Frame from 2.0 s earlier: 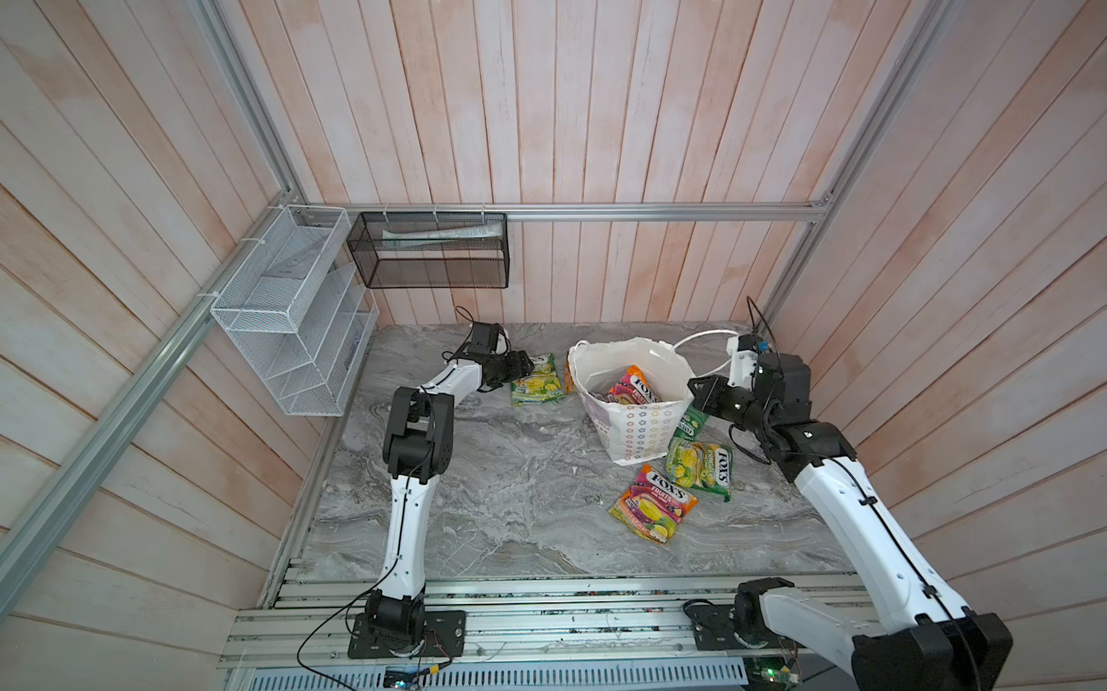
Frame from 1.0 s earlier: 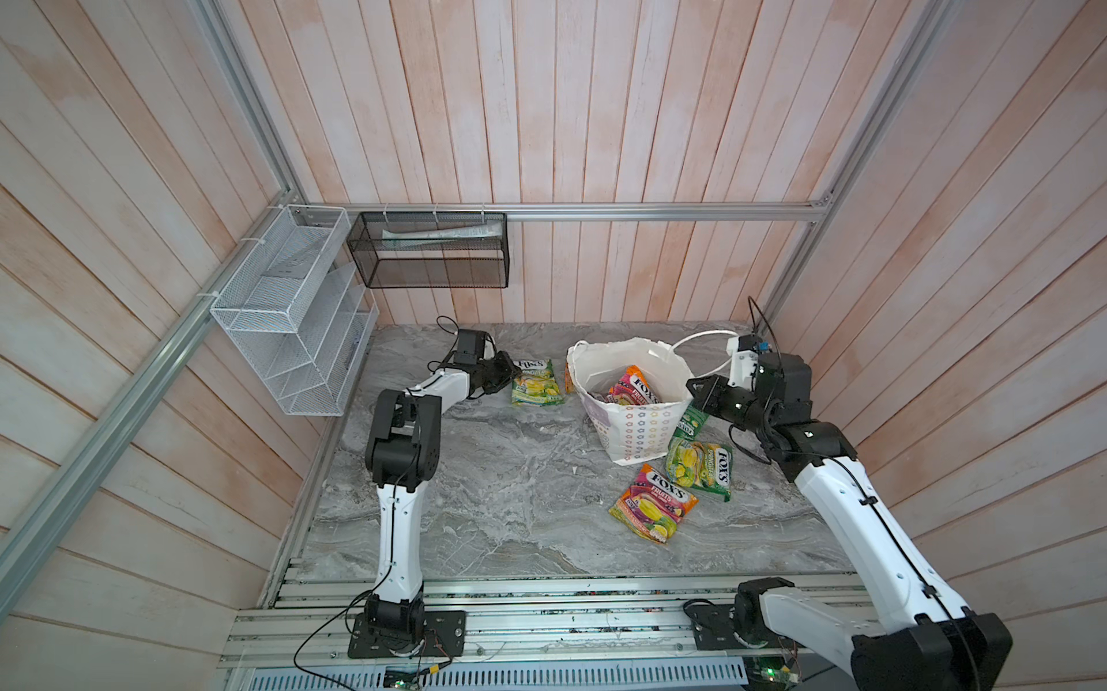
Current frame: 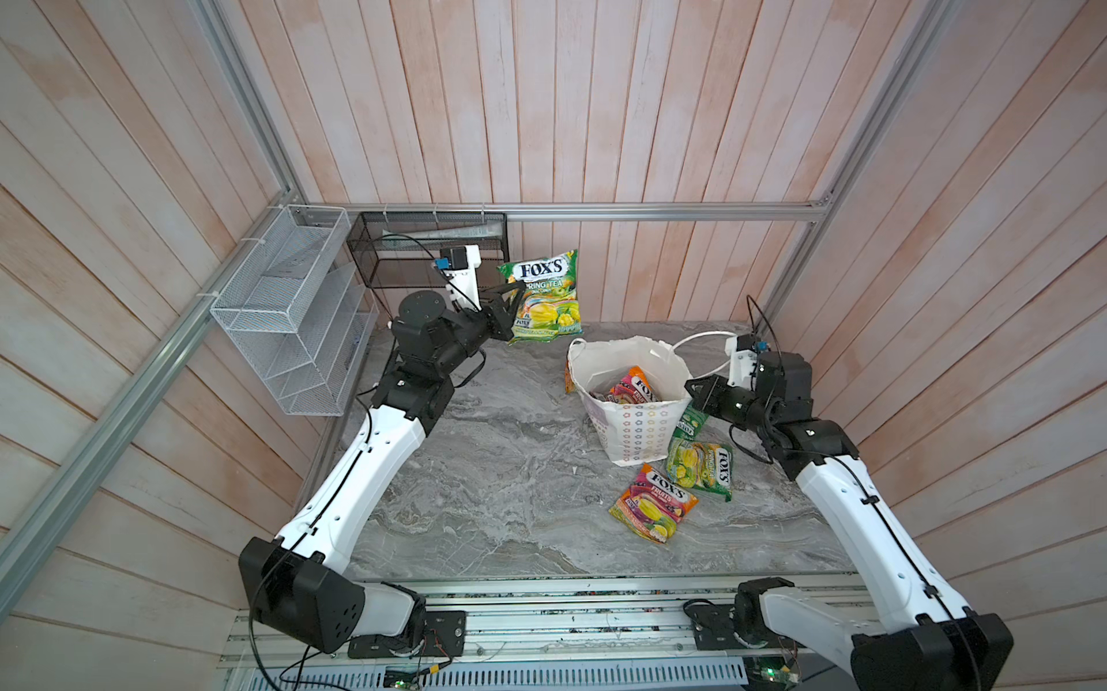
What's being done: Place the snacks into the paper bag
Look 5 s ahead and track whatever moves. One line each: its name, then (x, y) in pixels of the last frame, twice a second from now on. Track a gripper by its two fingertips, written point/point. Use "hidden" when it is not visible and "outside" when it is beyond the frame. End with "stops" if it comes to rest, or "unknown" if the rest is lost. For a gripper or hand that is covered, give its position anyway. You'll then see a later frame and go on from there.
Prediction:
white patterned paper bag: (631, 399) (631, 399) (631, 399) (631, 399) (631, 399) (631, 399) (631, 399) (630, 395) (610, 376) (547, 371) (529, 402)
green-yellow Fox's candy packet: (543, 295) (633, 330) (639, 365) (643, 387) (639, 393) (635, 394) (635, 394) (633, 392) (610, 380) (548, 373) (532, 401)
orange-pink Fox's candy packet: (631, 390) (631, 390) (631, 390) hidden hidden (631, 390) (631, 390) (631, 388) (613, 374) (550, 367) (537, 395)
robot's left gripper: (520, 284)/(523, 284) (611, 314)/(615, 317) (625, 347)/(628, 350) (630, 372)/(632, 375) (633, 326)/(664, 364) (550, 307)/(601, 311) (555, 379)/(596, 367) (576, 378)/(583, 375) (586, 340)/(588, 340) (492, 348)/(493, 347) (483, 379)/(484, 379)
robot's right gripper: (687, 384)/(688, 384) (687, 384)/(687, 385) (687, 384)/(687, 384) (687, 384)/(688, 384) (687, 384)/(688, 384) (687, 384)/(687, 384) (686, 384)/(687, 384) (687, 385)/(688, 385) (655, 361)/(656, 361) (586, 372)/(587, 372) (562, 384)/(578, 386)

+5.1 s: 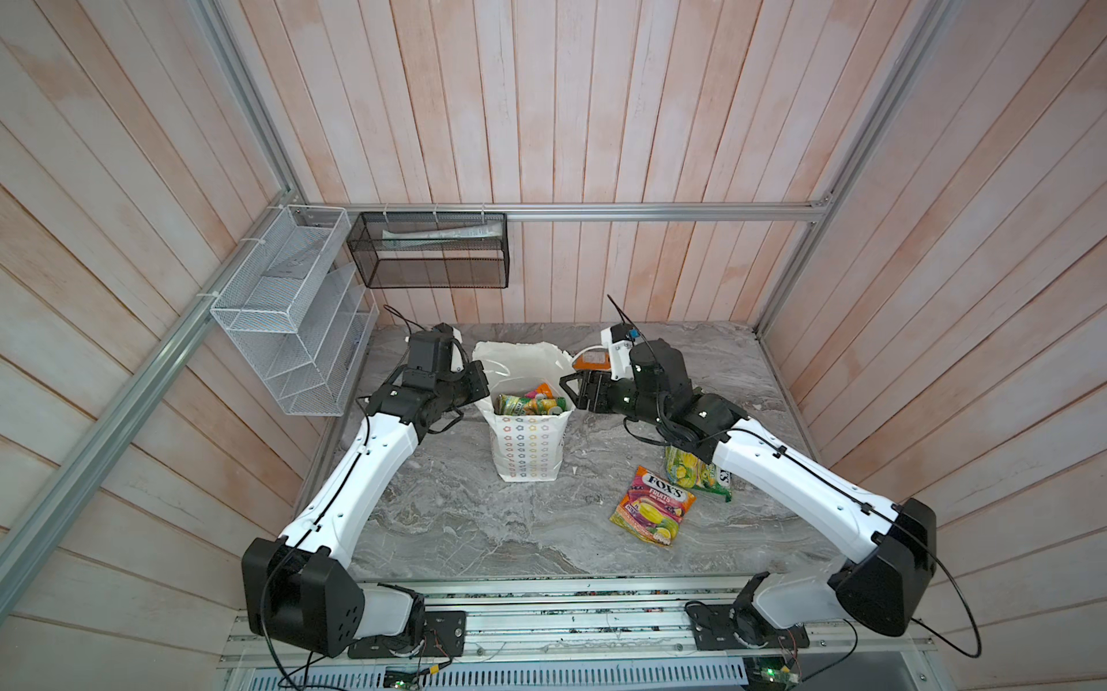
green-yellow Fox's candy packet: (699, 466) (699, 466) (699, 466) (699, 465) (696, 462) (696, 447) (710, 398) (666, 366) (581, 345) (553, 324) (557, 320)
robot's right gripper: (561, 381)/(586, 383) (643, 343)/(675, 349) (727, 438)/(748, 463) (716, 473)/(730, 496) (717, 472)/(734, 495) (722, 474)/(722, 475) (734, 413)/(735, 413) (702, 340)/(702, 340) (580, 325)/(581, 325) (561, 312)/(562, 311) (545, 326)/(545, 326)

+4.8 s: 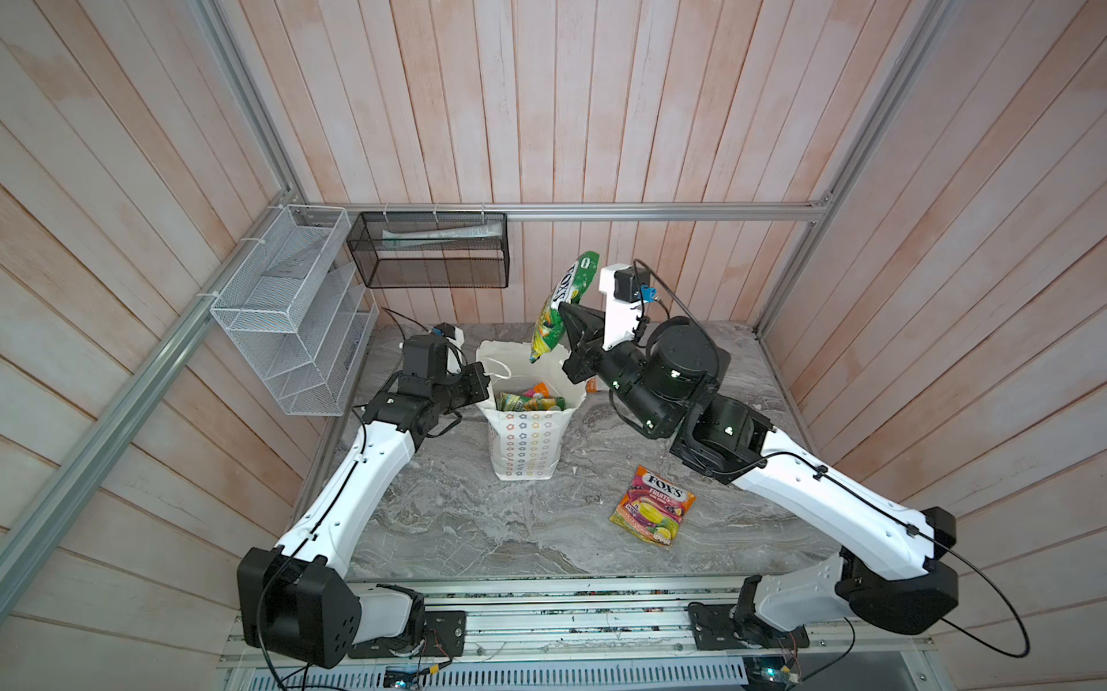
green-yellow Fox's candy packet: (562, 306) (549, 342) (536, 363) (537, 370) stops
green snack packet: hidden (687, 406) (687, 406) (687, 406) (687, 406) (687, 406) (687, 406) (684, 402) (698, 404) (686, 381) (653, 339)
robot's right gripper: (560, 305)/(561, 305) (540, 338)/(541, 338) (526, 358)/(527, 358) (527, 363)/(538, 362) (632, 315)/(663, 319) (698, 408)/(724, 426) (693, 416)/(719, 432) (697, 417)/(703, 421) (704, 402)/(705, 403) (706, 387)/(706, 387) (674, 331)/(675, 332)

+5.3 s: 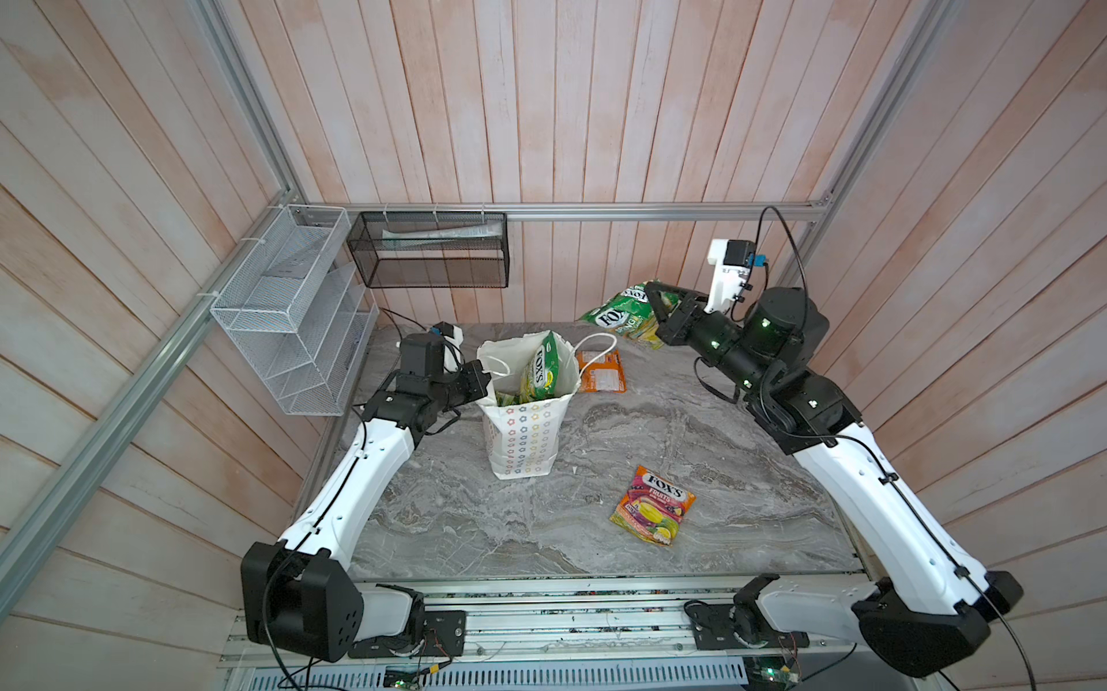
green snack packet: (633, 314) (550, 302) (524, 335) (533, 356) (537, 366) (538, 371) (535, 374) (533, 377) (529, 380) stops
robot's right gripper: (646, 286)/(647, 286) (562, 278)/(562, 278) (531, 314)/(532, 314) (539, 338)/(539, 338) (548, 348)/(548, 348) (553, 355)/(554, 355) (520, 360)/(540, 352) (607, 329)/(638, 327) (593, 343)/(598, 343) (538, 346)/(539, 346) (560, 342)/(560, 342)

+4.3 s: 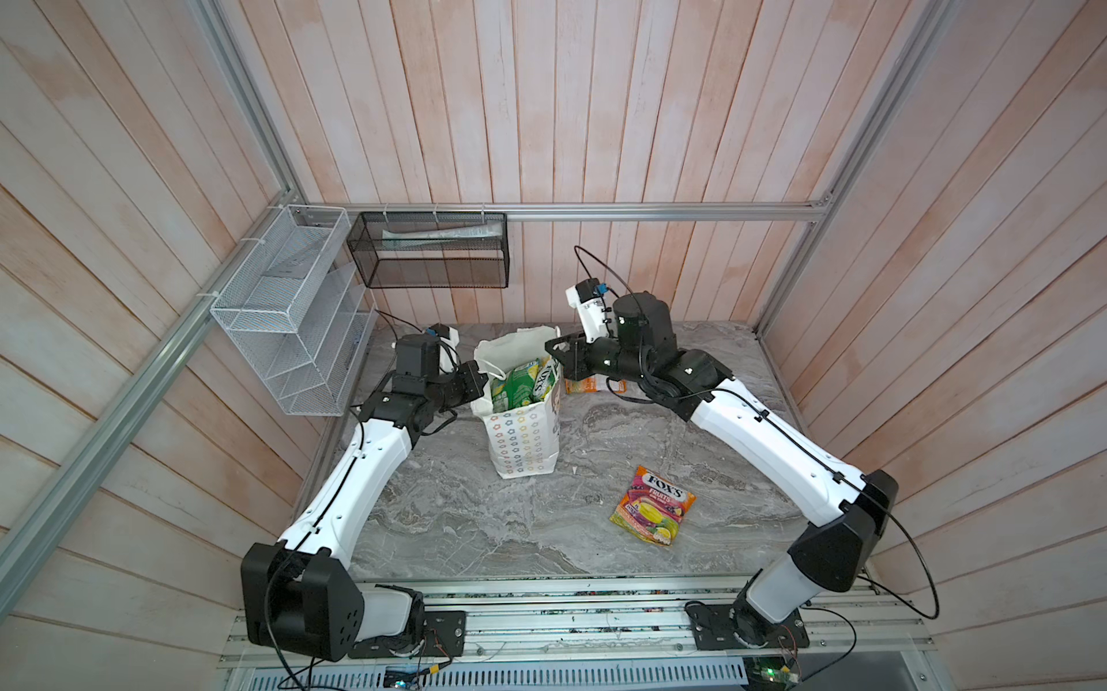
white patterned paper bag: (519, 403) (520, 406) (521, 409) (521, 409) (521, 409) (528, 406) (546, 396) (532, 403) stops
green snack packet: (524, 385) (528, 386) (531, 387) (534, 384) (536, 382) (541, 379) (558, 370) (542, 380) stops
robot's left gripper: (487, 377)/(487, 377) (485, 379)/(494, 375) (474, 371)/(500, 364) (464, 361)/(501, 356) (456, 353)/(479, 349) (466, 352)/(467, 352) (492, 313)/(492, 313) (482, 337)/(483, 337) stops
robot's right gripper: (546, 345)/(547, 345) (544, 343)/(545, 343) (573, 343)/(573, 343) (584, 344)/(584, 344) (590, 345)/(591, 345) (597, 345)/(598, 345) (601, 306)/(601, 306) (607, 346)/(607, 346) (606, 334)/(624, 338) (685, 332)/(707, 340) (707, 430)/(724, 450)

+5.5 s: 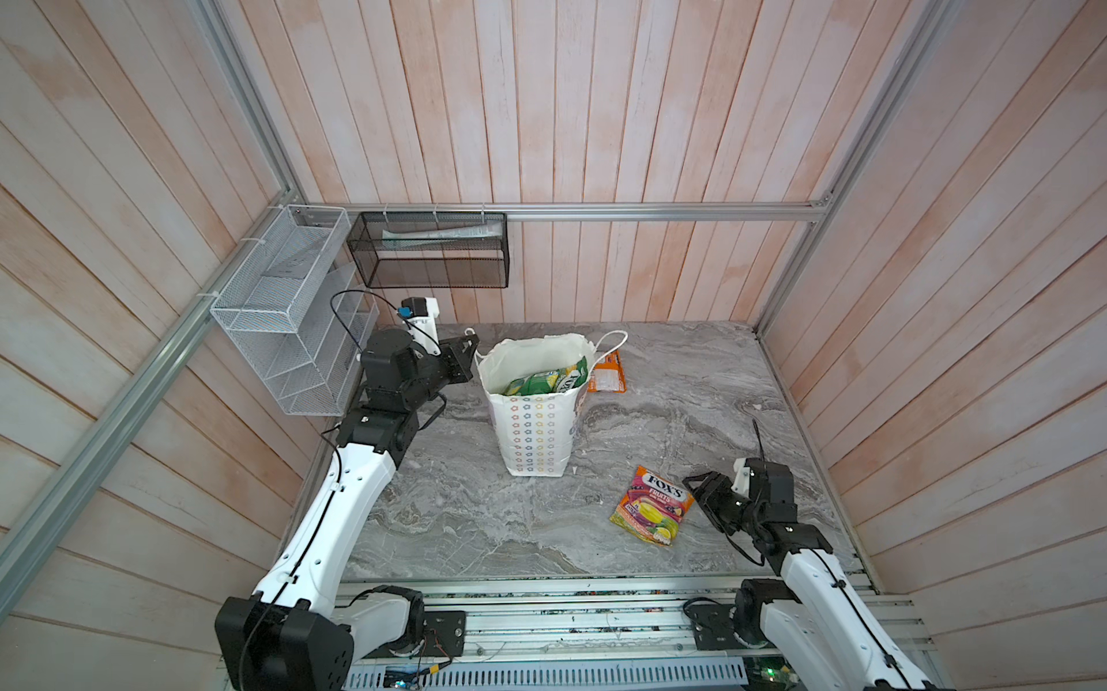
orange-pink Fox's candy packet: (654, 506) (654, 506) (650, 506) (651, 492) (669, 448) (676, 328) (586, 298) (547, 331) (531, 361) (533, 371) (536, 375)
robot's right gripper: (685, 481)/(698, 500) (669, 495)/(685, 515) (667, 493)/(680, 508) (669, 496)/(670, 498) (677, 439)/(679, 440) (704, 315)/(706, 316) (597, 270)/(599, 270) (551, 322)/(553, 322) (538, 344)/(540, 344) (541, 356)/(543, 356) (555, 359)/(557, 359)

